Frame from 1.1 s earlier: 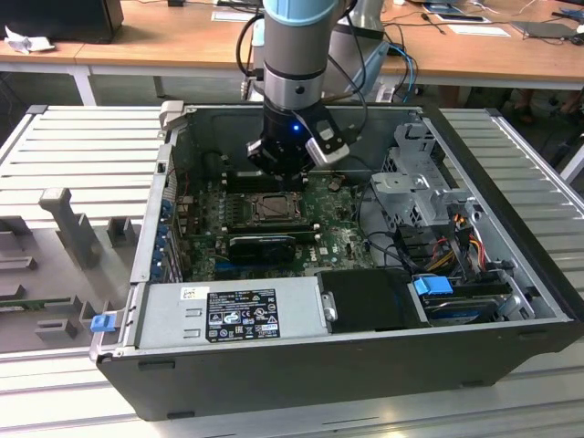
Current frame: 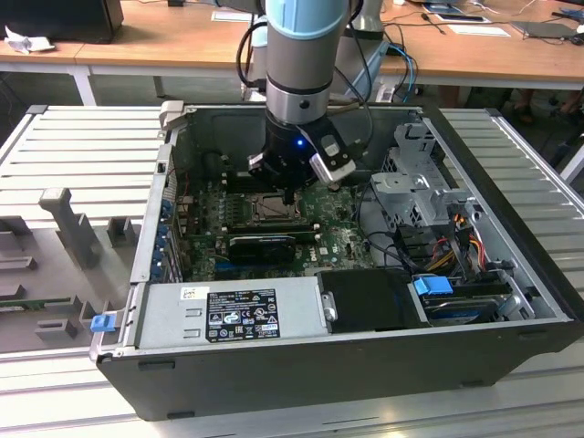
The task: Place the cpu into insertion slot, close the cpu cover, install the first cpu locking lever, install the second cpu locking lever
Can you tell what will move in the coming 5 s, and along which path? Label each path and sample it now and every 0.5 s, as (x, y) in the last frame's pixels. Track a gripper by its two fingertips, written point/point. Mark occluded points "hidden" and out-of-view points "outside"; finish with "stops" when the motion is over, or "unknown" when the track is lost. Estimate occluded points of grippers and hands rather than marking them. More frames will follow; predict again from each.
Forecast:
gripper: (289, 204)/(288, 204) (290, 210)/(290, 210) (279, 214)/(278, 214) (266, 217)/(266, 217) (264, 218)/(264, 218) (261, 218)/(260, 218) (261, 220)/(260, 220) (257, 220)/(257, 220) stops

